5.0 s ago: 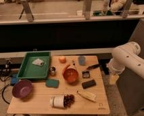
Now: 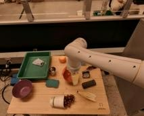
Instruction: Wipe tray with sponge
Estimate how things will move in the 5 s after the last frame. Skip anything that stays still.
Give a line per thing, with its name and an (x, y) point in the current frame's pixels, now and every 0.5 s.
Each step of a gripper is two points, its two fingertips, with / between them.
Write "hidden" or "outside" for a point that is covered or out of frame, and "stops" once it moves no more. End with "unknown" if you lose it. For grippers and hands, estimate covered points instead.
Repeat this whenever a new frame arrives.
robot's right gripper: (76, 84)/(68, 70) (71, 85)/(63, 71) (64, 86)/(57, 72) (60, 88)/(54, 74) (59, 88)/(53, 74) (58, 88)/(53, 74) (57, 88)/(52, 75) (56, 88)/(53, 75) stops

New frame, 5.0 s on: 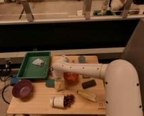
green sponge: (52, 83) (52, 82) (52, 80) (51, 78) (51, 77) (51, 75) (50, 73) (50, 71) (49, 70) (49, 67) (49, 66)
metal-topped glass shaker: (52, 71) (53, 70) (53, 70) (54, 69) (54, 68) (55, 68) (55, 67) (56, 66) (56, 66) stops
robot's right gripper: (56, 88)/(53, 75) (56, 88)/(53, 75) (55, 86)/(54, 78) (55, 83)/(55, 80) (55, 80)/(54, 78) (53, 74)/(52, 72) (52, 70)/(51, 68) (51, 67)/(50, 65) (49, 65)/(49, 63) (48, 62)/(48, 61) (48, 61)/(48, 60)

